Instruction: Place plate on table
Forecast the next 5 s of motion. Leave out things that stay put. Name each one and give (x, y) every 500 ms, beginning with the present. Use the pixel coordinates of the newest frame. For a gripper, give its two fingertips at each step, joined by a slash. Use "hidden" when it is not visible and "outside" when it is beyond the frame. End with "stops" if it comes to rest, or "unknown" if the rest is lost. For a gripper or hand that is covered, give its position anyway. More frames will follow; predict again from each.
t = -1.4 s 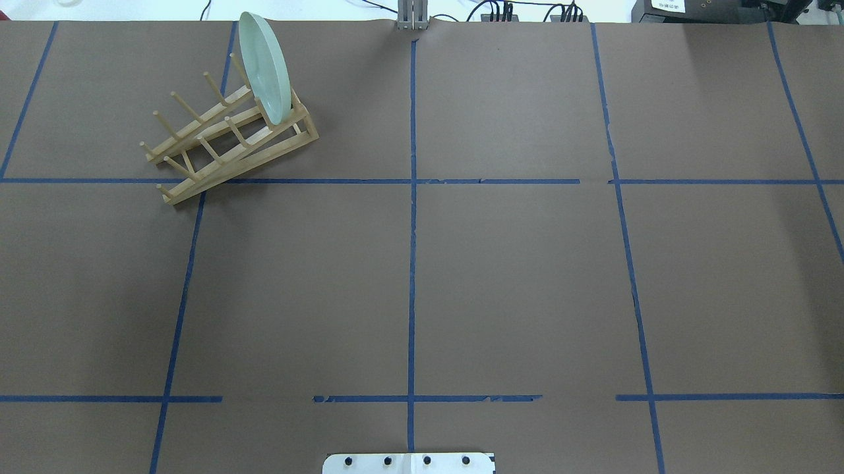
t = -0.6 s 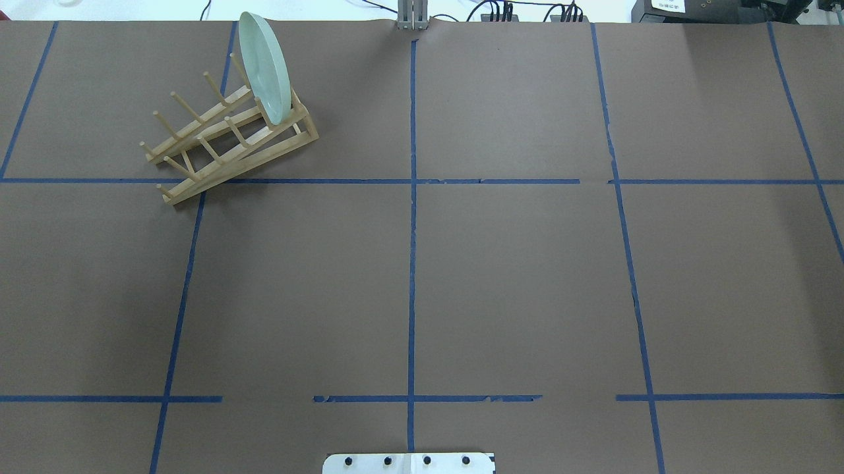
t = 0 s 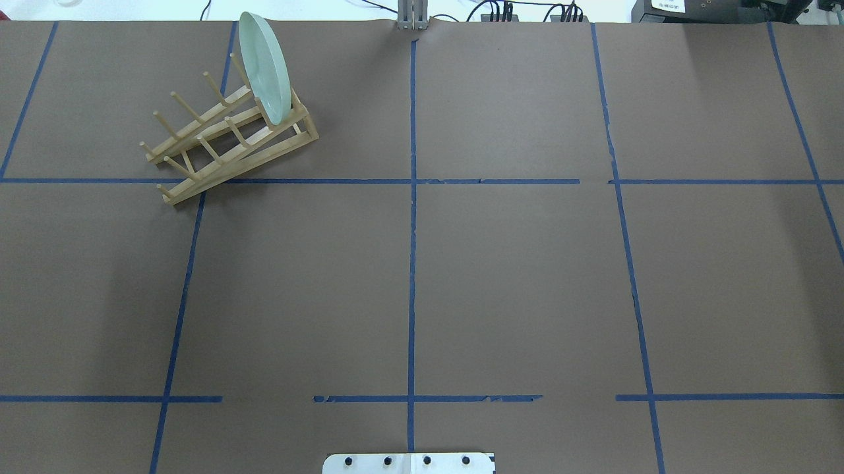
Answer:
pale green plate: (265, 68) (265, 68) (265, 68) (265, 68) (265, 68) (265, 68) (265, 68) (265, 67) (266, 63) (270, 51) (276, 34)
robot's left gripper: outside outside (10, 94)/(28, 59) (144, 79)/(155, 31) (213, 68)/(226, 24) (239, 56)/(253, 16) (256, 42)/(267, 13) (261, 35)/(268, 16) (267, 22)/(267, 21) (269, 9)/(269, 8) outside

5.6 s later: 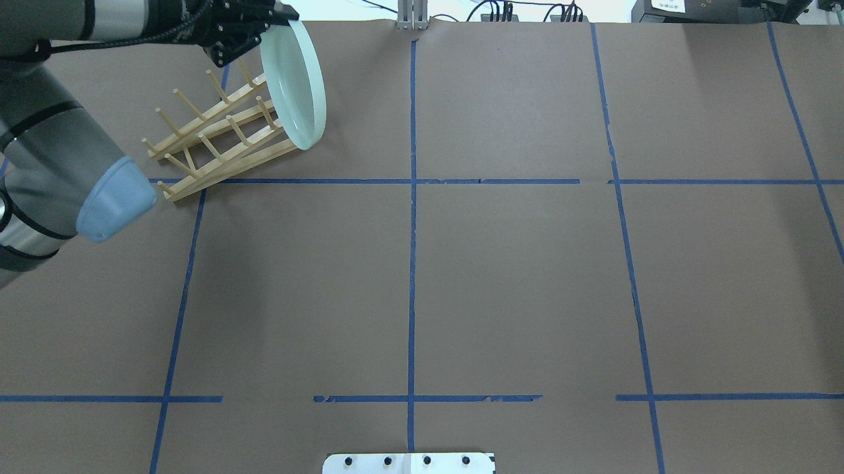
pale green plate: (294, 82) (305, 180) (302, 229) (298, 273) (295, 298) stops
robot's left gripper: (293, 20)/(294, 19) (326, 121)/(327, 120) (335, 211)/(336, 210) (339, 260)/(342, 259) (319, 238)/(353, 221) (170, 77)/(232, 68) outside outside outside outside outside

